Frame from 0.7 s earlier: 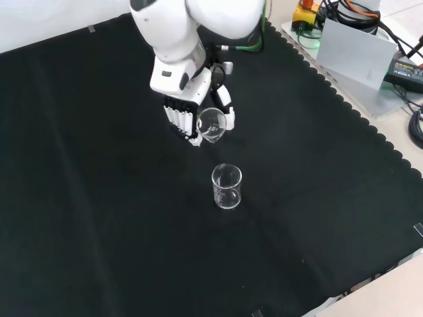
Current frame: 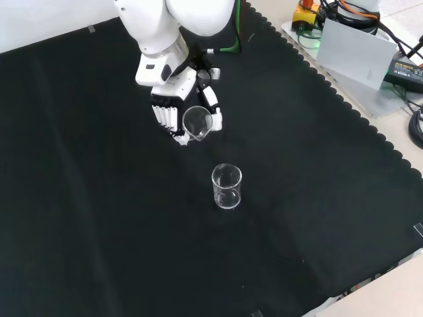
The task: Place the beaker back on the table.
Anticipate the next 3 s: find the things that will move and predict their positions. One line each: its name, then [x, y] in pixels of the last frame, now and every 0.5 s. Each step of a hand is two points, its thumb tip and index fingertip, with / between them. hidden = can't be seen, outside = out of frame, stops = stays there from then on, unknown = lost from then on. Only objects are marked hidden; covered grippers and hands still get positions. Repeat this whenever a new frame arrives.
clear glass beaker: [198, 124] [193, 133] [189, 142] [187, 149] [186, 155] [185, 156] [184, 157]
white robot hand: [216, 128]/[185, 142] [212, 137]/[181, 151] [208, 146]/[178, 159] [206, 153]/[176, 165] [205, 158]/[175, 170] [203, 158]/[173, 170] [202, 157]/[170, 170]

